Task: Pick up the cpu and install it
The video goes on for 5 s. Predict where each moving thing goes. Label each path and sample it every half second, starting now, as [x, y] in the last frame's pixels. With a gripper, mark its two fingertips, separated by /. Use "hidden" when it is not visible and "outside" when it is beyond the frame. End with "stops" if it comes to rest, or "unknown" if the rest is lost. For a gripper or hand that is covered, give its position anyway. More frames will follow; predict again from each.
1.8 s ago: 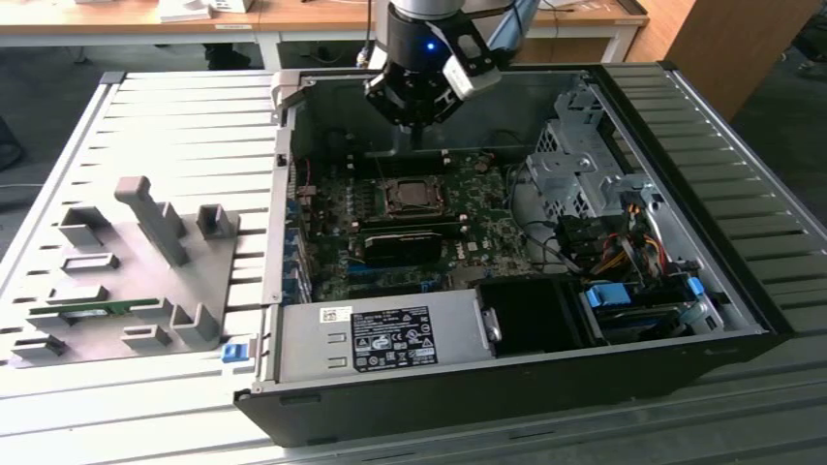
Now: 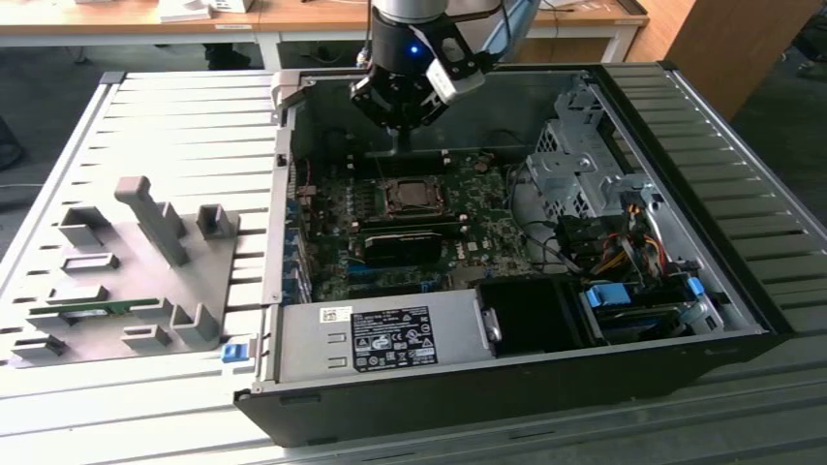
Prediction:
gripper: [404, 155]/[404, 155] [402, 156]/[402, 156] [400, 157]/[399, 157] [393, 160]/[393, 160] [389, 161]/[388, 161] [387, 162]/[386, 162] [386, 162]/[385, 163] [385, 163]/[385, 163] [383, 164]/[383, 164] [377, 165]/[377, 165] [373, 166]/[373, 166]

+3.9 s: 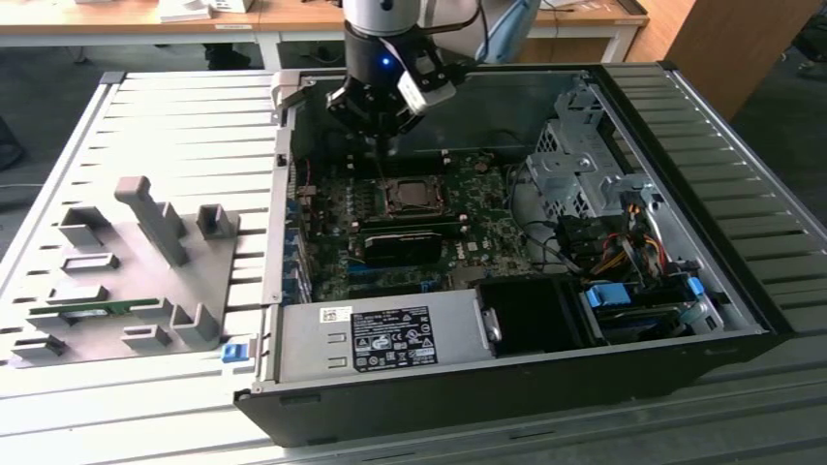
gripper: [384, 163]/[383, 163] [378, 165]/[378, 165] [374, 166]/[374, 166] [370, 167]/[369, 167] [369, 164]/[368, 164] [367, 162]/[367, 162] [367, 161]/[366, 161] [368, 161]/[367, 161] [369, 161]/[368, 161] [373, 160]/[373, 161] [380, 160]/[380, 160]

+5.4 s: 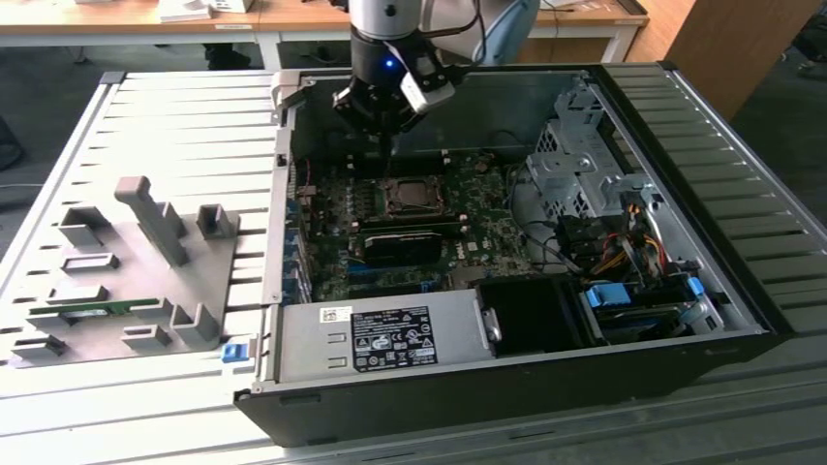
thin metal CPU socket lever: [389, 164] [399, 167] [406, 169] stops
gripper: [385, 159]/[385, 160] [390, 159]/[390, 159] [394, 158]/[393, 158] [394, 157]/[394, 157] [396, 159]/[395, 159] [403, 161]/[402, 161] [405, 165]/[405, 165] stops

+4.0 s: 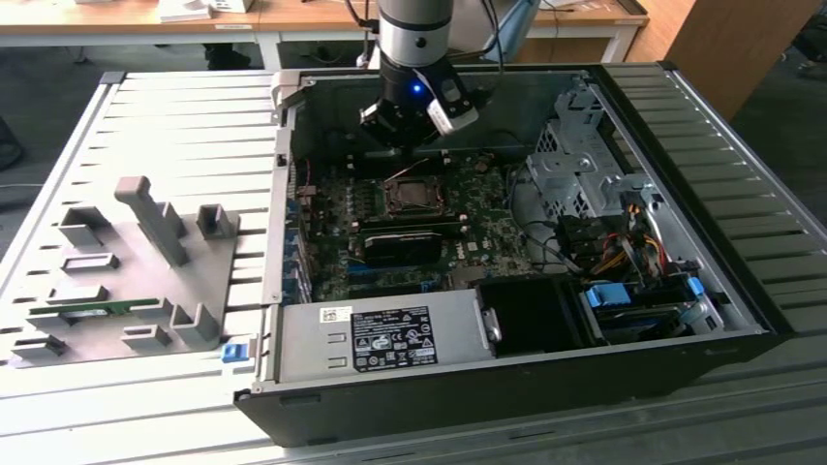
gripper: [407, 168]/[406, 168] [407, 168]/[407, 168] [408, 168]/[408, 169] [411, 169]/[410, 170] [413, 170]/[412, 170] [416, 171]/[416, 171] [419, 172]/[418, 172] [420, 174]/[420, 174] stops

